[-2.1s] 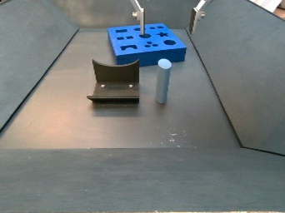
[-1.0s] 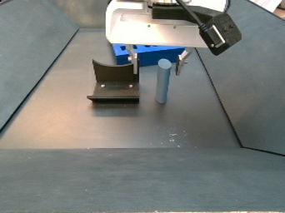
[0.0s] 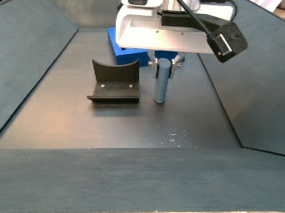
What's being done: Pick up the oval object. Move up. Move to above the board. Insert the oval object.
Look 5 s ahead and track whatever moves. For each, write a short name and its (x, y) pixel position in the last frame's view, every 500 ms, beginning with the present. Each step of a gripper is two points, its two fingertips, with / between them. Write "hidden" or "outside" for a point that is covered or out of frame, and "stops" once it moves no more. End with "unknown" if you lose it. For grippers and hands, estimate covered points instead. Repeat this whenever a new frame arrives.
light blue oval peg: (162, 80) (164, 81) (168, 62) (171, 43) (173, 31) hidden hidden hidden hidden hidden hidden
gripper: (155, 76)/(170, 77) (157, 76)/(172, 77) (158, 62)/(175, 63) (160, 41)/(179, 43) (166, 9)/(188, 12) outside outside outside outside outside outside

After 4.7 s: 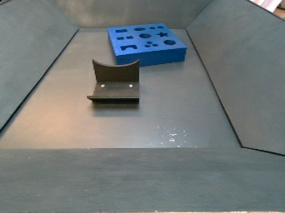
light blue oval peg: hidden hidden (158, 0) (151, 0) (145, 0) (140, 0) (139, 3) (139, 7) (139, 11) stops
gripper: outside outside outside outside outside outside outside outside/(133, 3) (133, 4)/(138, 7) (138, 7)/(142, 10) (135, 6)/(138, 10)

